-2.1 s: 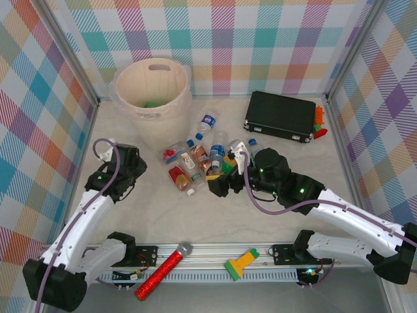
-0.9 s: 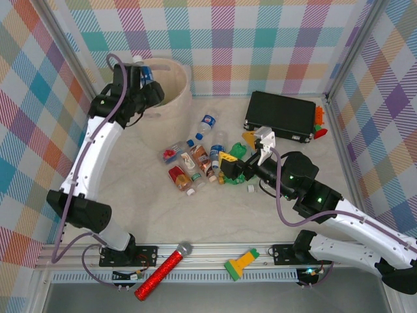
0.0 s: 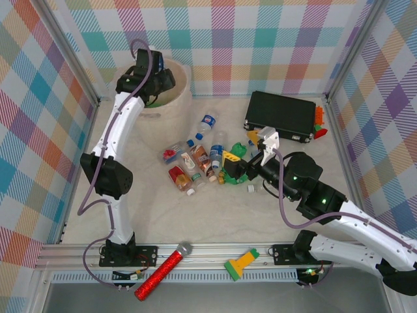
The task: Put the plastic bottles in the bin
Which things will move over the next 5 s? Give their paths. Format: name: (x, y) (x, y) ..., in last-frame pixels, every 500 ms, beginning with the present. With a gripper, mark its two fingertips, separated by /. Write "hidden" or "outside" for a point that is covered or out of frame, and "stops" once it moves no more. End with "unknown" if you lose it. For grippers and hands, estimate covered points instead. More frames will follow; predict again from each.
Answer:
clear bottle with white cap: (265, 186) (265, 186) (265, 186) (265, 186) (265, 186) (265, 186) (265, 186) (265, 186) (266, 186) (269, 185) (251, 170)
robot's left gripper: (153, 84)/(167, 79) (154, 88)/(169, 82) (149, 86)/(171, 77) (135, 92)/(160, 81) (129, 124)/(153, 114) (126, 143)/(150, 133) (134, 152)/(155, 142) (139, 153)/(160, 143) (141, 153)/(162, 144) (142, 154)/(162, 144) (155, 153)/(173, 146)
robot's right gripper: (224, 152)/(247, 135) (225, 153)/(248, 136) (225, 153)/(247, 136) (225, 154)/(247, 138) (227, 156)/(251, 146) (259, 170)/(283, 175) (269, 176)/(287, 192) (270, 179)/(282, 199) (273, 176)/(281, 193) (276, 174)/(282, 186) (276, 159)/(283, 168)

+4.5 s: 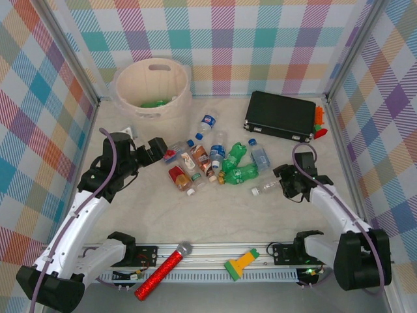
clear bottle with white cap: (269, 185) (251, 170) (234, 155) (217, 149) (209, 151) (203, 135) (194, 108) (160, 71) (155, 59) hidden hidden
robot's left gripper: (142, 154)/(162, 144) (155, 153)/(173, 146) (182, 159)/(198, 160) (200, 163)/(212, 167) (207, 166)/(212, 168) (206, 159)/(211, 161) (191, 134)/(198, 135) (160, 95)/(167, 93) (160, 87)/(166, 85) (156, 90)/(173, 84) (151, 88)/(175, 80)
robot's right gripper: (276, 174)/(282, 186) (276, 158)/(283, 168) (240, 131)/(251, 136) (215, 131)/(226, 134) (206, 136)/(219, 138) (218, 136)/(239, 138) (235, 144)/(257, 142) (234, 151)/(254, 143) (237, 152)/(257, 143) stops

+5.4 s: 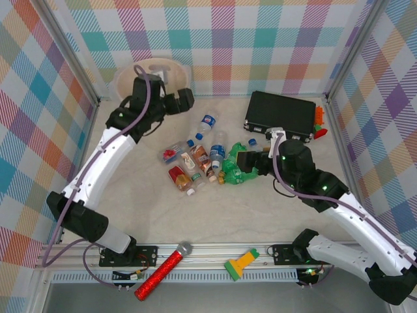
pale blue bottle with blue cap: (259, 156) (259, 156) (259, 156) (261, 156) (263, 156) (250, 154) (237, 152) (228, 151) (227, 151) (226, 151) (208, 139)
robot's left gripper: (164, 101)/(188, 95) (185, 134)/(208, 134) (188, 148)/(211, 149) (186, 149)/(209, 150) (186, 148)/(209, 150) (186, 148)/(209, 149) (196, 146)/(217, 142) (198, 136)/(213, 128) (210, 135)/(217, 127) (213, 131)/(216, 128) (195, 113)/(200, 111)
robot's right gripper: (240, 153)/(263, 150) (254, 151)/(276, 155) (253, 157)/(273, 161) (255, 158)/(272, 160) (260, 166)/(276, 168) (264, 157)/(277, 160) (242, 157)/(255, 154) (227, 165)/(239, 158) (225, 165)/(238, 158) (222, 167)/(241, 156) (226, 164)/(247, 153)

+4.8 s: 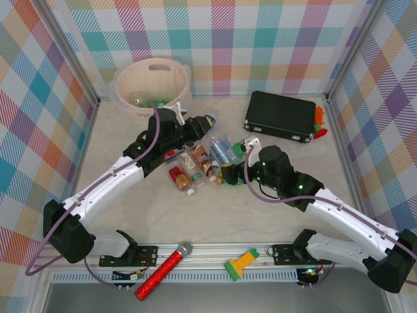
pale blue bottle with blue cap: (221, 148) (190, 126) (180, 117) (171, 108) (163, 101) stops
robot's left gripper: (205, 124)/(209, 122) (172, 94)/(179, 94) (141, 62)/(149, 62) (146, 58)/(154, 58) (143, 63)/(167, 63) (140, 74)/(168, 71) (167, 115)/(192, 115) (181, 141)/(205, 144) (183, 143)/(207, 148) stops
robot's right gripper: (223, 166)/(244, 154) (228, 165)/(248, 154) (227, 165)/(247, 154) (225, 166)/(245, 155) (224, 166)/(244, 155) (226, 164)/(248, 155) (233, 171)/(256, 172) (242, 174)/(256, 185) (240, 170)/(250, 182) (239, 165)/(248, 178) (243, 163)/(251, 171)

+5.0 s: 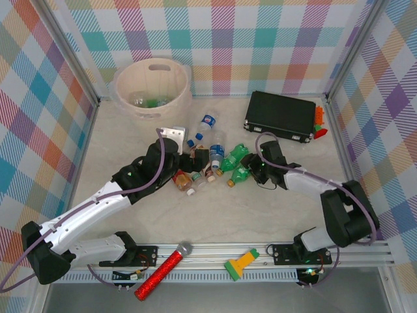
green bottle with yellow cap: (244, 172) (241, 157) (238, 149) (239, 149) (240, 149) (238, 149) (231, 146) (198, 115) (155, 80) (134, 71) (154, 92)
robot's left gripper: (180, 146)/(205, 150) (201, 160)/(217, 166) (220, 173)/(231, 181) (226, 175)/(236, 182) (232, 176)/(236, 179) (232, 174)/(236, 178) (224, 174)/(229, 177) (202, 145)/(208, 147) (151, 104)/(158, 103) (140, 100)/(146, 98) (134, 100)/(151, 93)
robot's right gripper: (243, 163)/(250, 172) (246, 142)/(256, 147) (231, 149)/(242, 148) (229, 151)/(240, 149) (231, 149)/(243, 148) (233, 148)/(255, 147) (247, 148)/(269, 148) (249, 154)/(271, 152) (240, 161)/(260, 156) stops

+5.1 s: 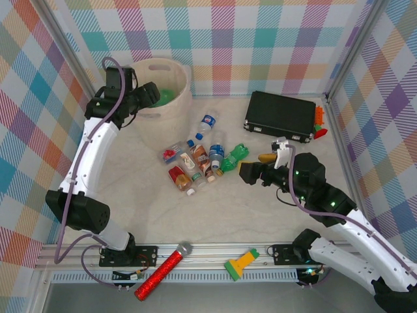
green bottle with yellow cap: (160, 97) (153, 103) stops
crumpled green bottle: (233, 158) (233, 158) (233, 158) (233, 158) (234, 159) (235, 157) (238, 147) (233, 151) (231, 152) (230, 151) (229, 145)
robot's left gripper: (132, 100)/(152, 92) (134, 102)/(158, 92) (166, 122)/(191, 119) (182, 147)/(206, 151) (182, 157)/(206, 162) (181, 158)/(205, 163) (196, 165)/(217, 172) (213, 172)/(226, 179) (217, 174)/(226, 179) (220, 176)/(223, 177) (217, 171)/(222, 173)
robot's right gripper: (239, 163)/(258, 157) (236, 162)/(255, 158) (234, 157)/(255, 159) (240, 154)/(255, 165) (233, 147)/(245, 159) (234, 149)/(242, 157) (239, 134)/(249, 139) (231, 139)/(241, 140) (227, 141)/(238, 141) (226, 141)/(238, 141) (228, 140)/(248, 140)

